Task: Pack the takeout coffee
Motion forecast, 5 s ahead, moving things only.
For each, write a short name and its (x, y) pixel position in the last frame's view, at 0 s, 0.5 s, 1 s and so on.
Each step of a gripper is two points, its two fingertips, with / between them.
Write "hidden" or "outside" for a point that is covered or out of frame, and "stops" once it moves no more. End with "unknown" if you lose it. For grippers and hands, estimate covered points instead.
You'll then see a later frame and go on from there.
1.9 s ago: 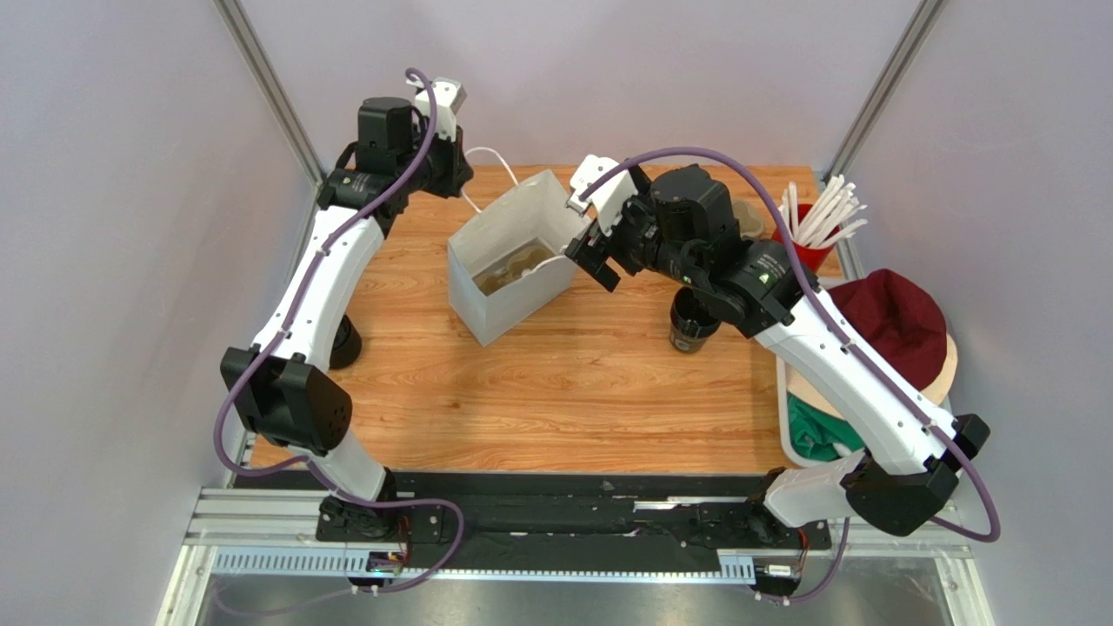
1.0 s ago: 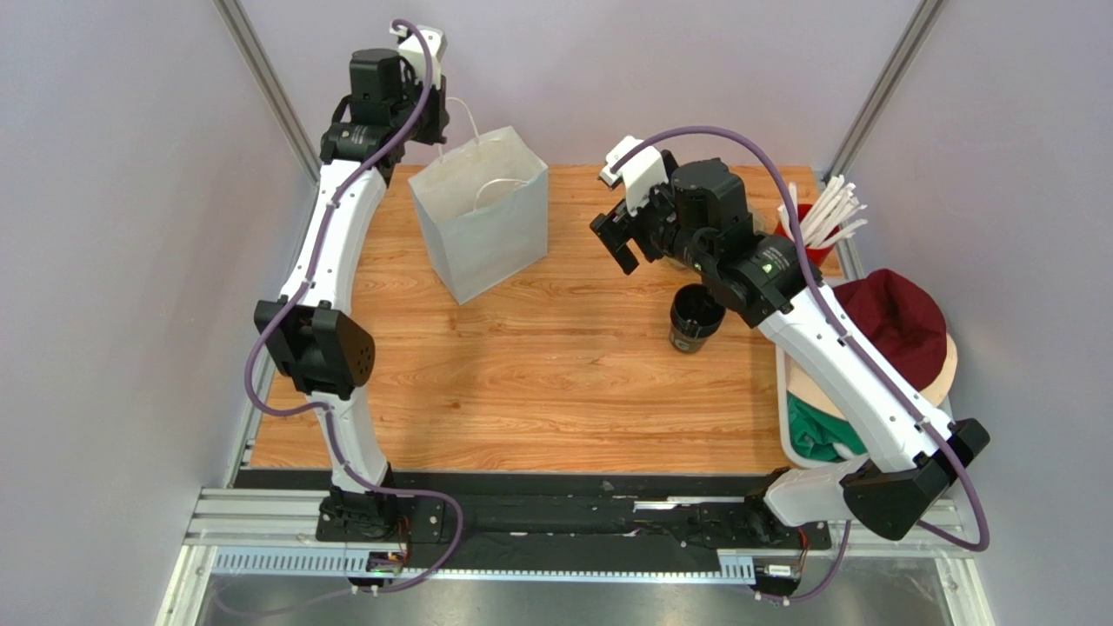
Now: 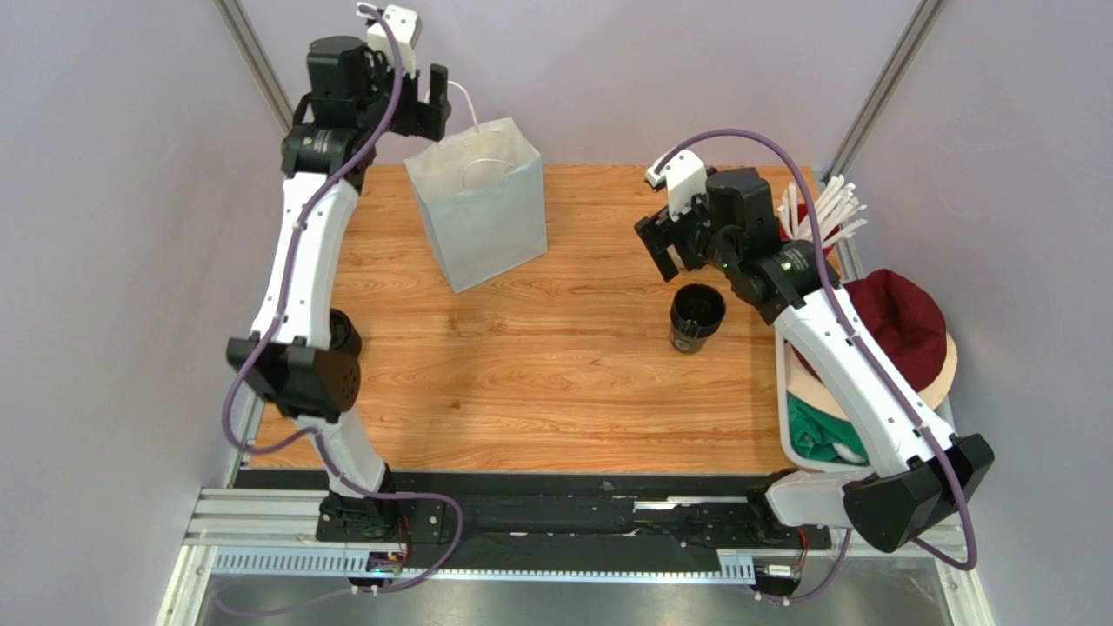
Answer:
robot's left gripper: (401, 91)/(451, 107) (395, 234)/(439, 269) (414, 313)/(450, 351) stops
robot's right gripper: (654, 249)/(695, 218) (678, 290)/(712, 261) (670, 314)/(688, 298) (671, 317)/(683, 306) (673, 319)/(683, 311) (675, 318)/(682, 313) (677, 316)/(681, 313) (677, 316)/(683, 312) (679, 315)/(681, 313) (680, 315)/(680, 315) (685, 307)/(685, 307)

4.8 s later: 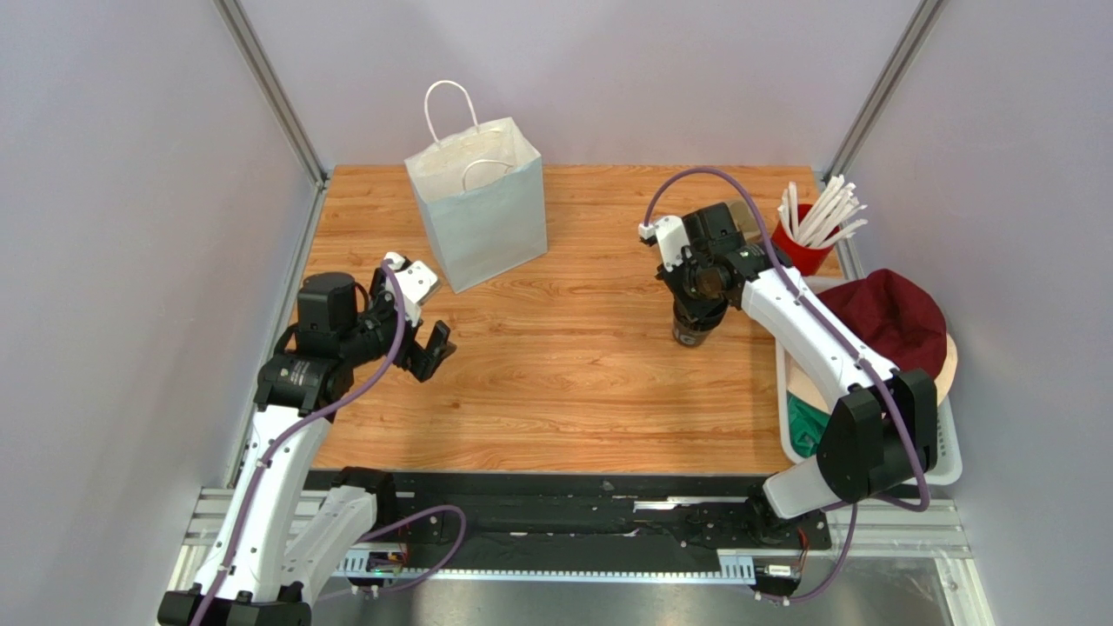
dark translucent coffee cup: (697, 311) (698, 309) (699, 308) (699, 308) (699, 308) (699, 308) (699, 308) (700, 306) (702, 303) (701, 294) (703, 279)
robot's right gripper: (683, 310)/(683, 310) (685, 306)/(686, 306) (683, 308)/(686, 305) (683, 308)/(686, 306) (682, 310)/(687, 307) (683, 310)/(686, 307) (685, 308)/(685, 308) (688, 306)/(688, 306) (690, 302)/(690, 302) (693, 290)/(693, 290) (698, 273)/(698, 273)

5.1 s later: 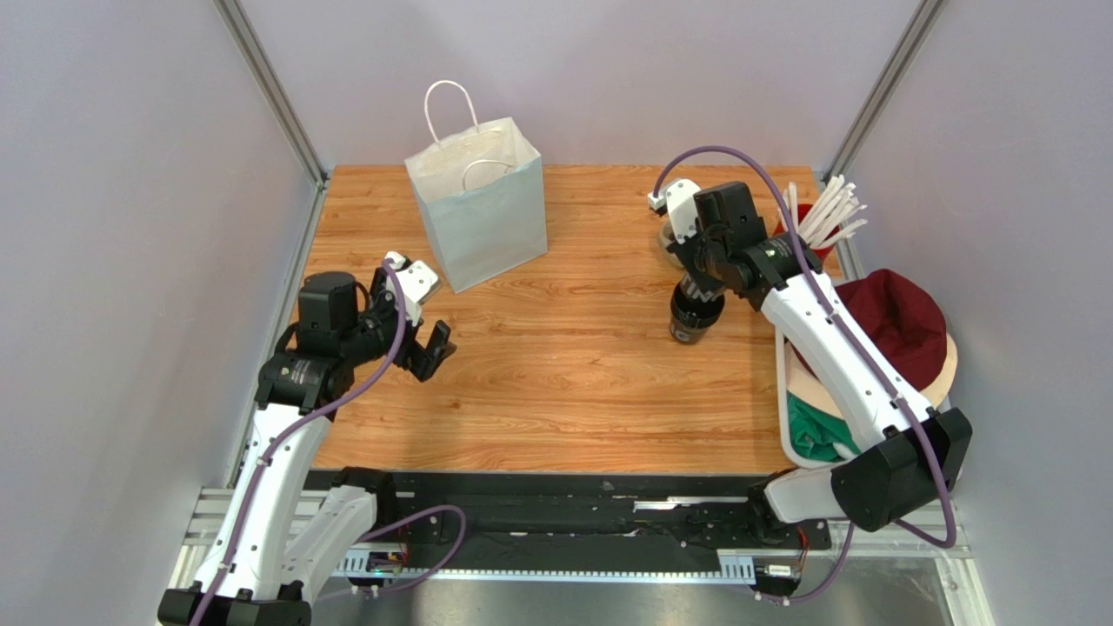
dark translucent coffee cup: (704, 277) (699, 270) hidden hidden hidden hidden hidden (560, 343) stops
robot's left gripper: (418, 310)/(455, 346) (418, 310)/(455, 346) (403, 301)/(444, 333) (330, 297)/(382, 309) (315, 303)/(367, 309) (316, 303)/(368, 308) (316, 302)/(368, 308) (328, 304)/(378, 315) (319, 313)/(365, 336) (319, 326)/(357, 347) (327, 331)/(357, 345)
robot's right gripper: (699, 271)/(699, 271) (699, 261)/(699, 261) (617, 288)/(617, 288) (566, 326)/(566, 326) (550, 349)/(550, 349) (551, 353)/(551, 351) (549, 361)/(553, 347) (543, 340)/(558, 300) (620, 317)/(642, 282) (627, 323)/(649, 290) (625, 327)/(646, 294)

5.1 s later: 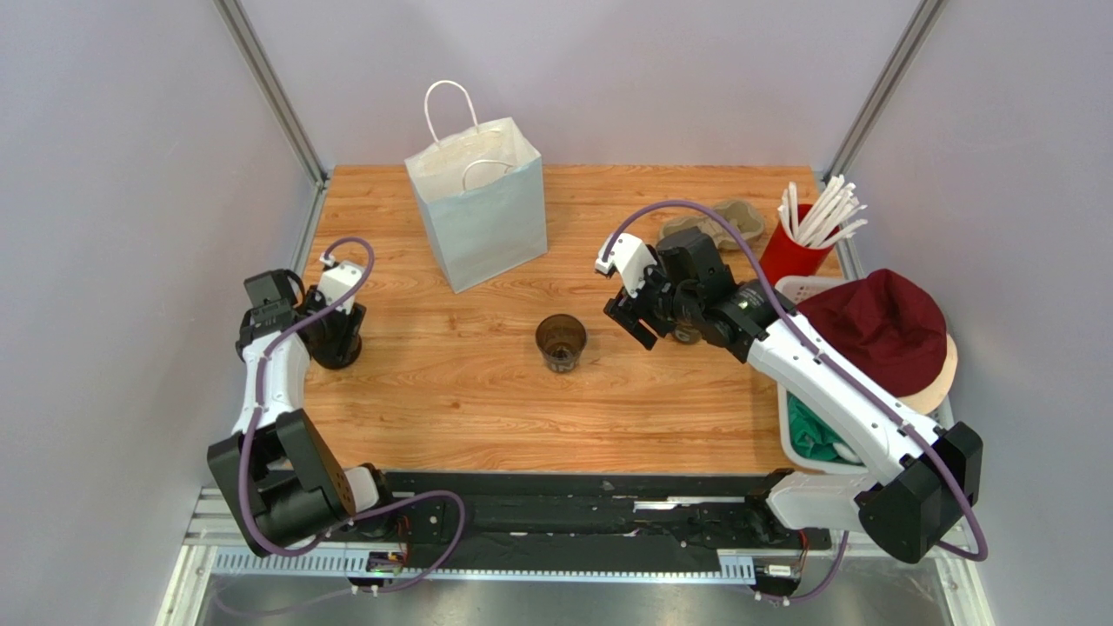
black cup lid: (330, 336) (330, 336) (330, 336) (330, 336) (330, 336) (330, 336) (330, 332) (340, 315) (398, 270) (459, 263) (491, 284)
robot's left gripper: (332, 334)/(355, 344) (338, 335)/(352, 342) (337, 333)/(352, 340) (342, 336)/(349, 339) (344, 336)/(354, 340) (348, 337)/(351, 338) (346, 332)/(348, 333) (356, 314)/(358, 316) (421, 295)/(422, 298) (467, 284)/(466, 286) (496, 315)/(495, 317)
robot's right gripper: (625, 326)/(646, 293) (625, 327)/(646, 294) (625, 327)/(645, 295) (626, 328)/(646, 297) (625, 329)/(645, 298) (625, 328)/(645, 298) (625, 329)/(644, 298) (622, 330)/(641, 299) (609, 307)/(627, 267) (586, 283)/(605, 230) (594, 320)/(594, 245)

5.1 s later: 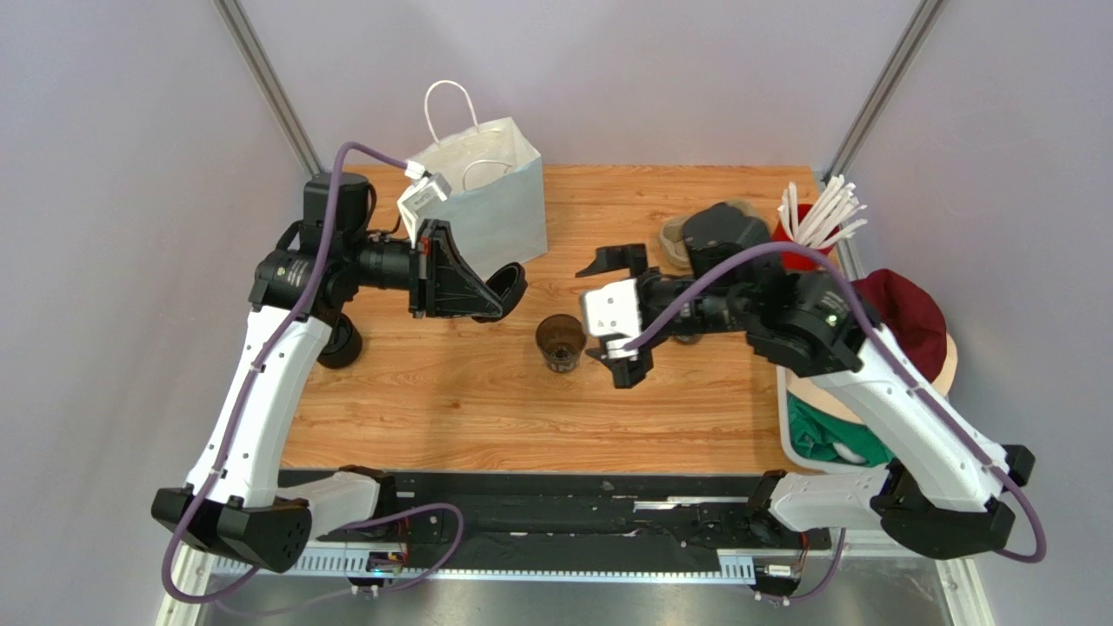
black cup lid: (501, 290) (504, 302) (494, 309) (490, 315) (493, 315) (511, 307) (548, 288) (566, 284) (561, 282) stops
robot's left gripper: (504, 307)/(503, 309) (514, 321)/(514, 322) (514, 330)/(515, 332) (512, 335)/(511, 337) (509, 322)/(509, 348) (471, 261)/(490, 311) (482, 280)/(500, 320) (517, 252)/(524, 299) (534, 253)/(535, 300) (544, 265)/(542, 300) (547, 277)/(546, 291)
robot's right gripper: (586, 349)/(576, 276) (543, 342)/(531, 277) (522, 347)/(510, 285) (515, 340)/(509, 310) (512, 334)/(509, 316) (521, 333)/(519, 316) (567, 284)/(570, 270) (583, 282)/(585, 270) (577, 283)/(578, 273) (570, 280)/(571, 270) (566, 278)/(567, 268)

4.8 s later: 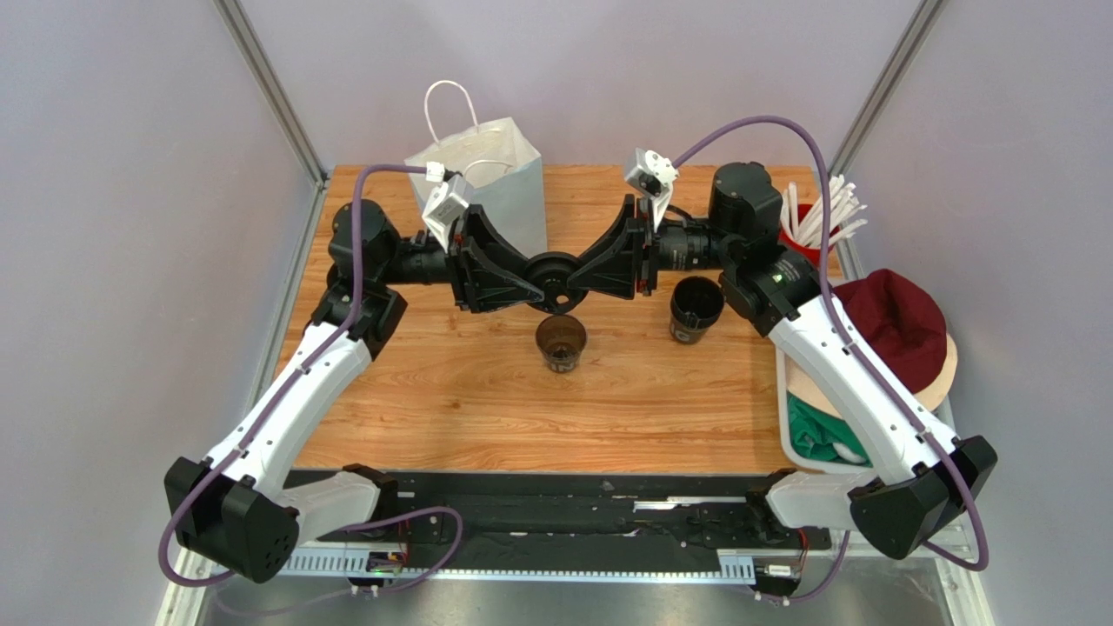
black cup lid: (555, 282) (553, 280) (558, 278) (562, 292) (563, 299) (562, 301) (562, 302) (559, 315) (551, 320) (557, 329) (559, 333)
robot's left gripper: (546, 274)/(545, 294) (546, 283)/(546, 287) (552, 278)/(553, 283) (558, 292)/(560, 294) (560, 299)/(561, 300) (560, 301)/(562, 302) (560, 301)/(562, 303) (506, 242)/(516, 258) (402, 268)/(444, 295) (369, 278)/(417, 296) (369, 275)/(417, 295)
robot's right gripper: (567, 279)/(568, 270) (568, 278)/(569, 265) (603, 308)/(611, 256) (585, 363)/(579, 323) (575, 344)/(571, 312) (569, 339)/(566, 322) (568, 330)/(567, 328) (568, 350)/(567, 348) (545, 339)/(544, 337) (555, 352)/(555, 350) (560, 350)/(560, 348)

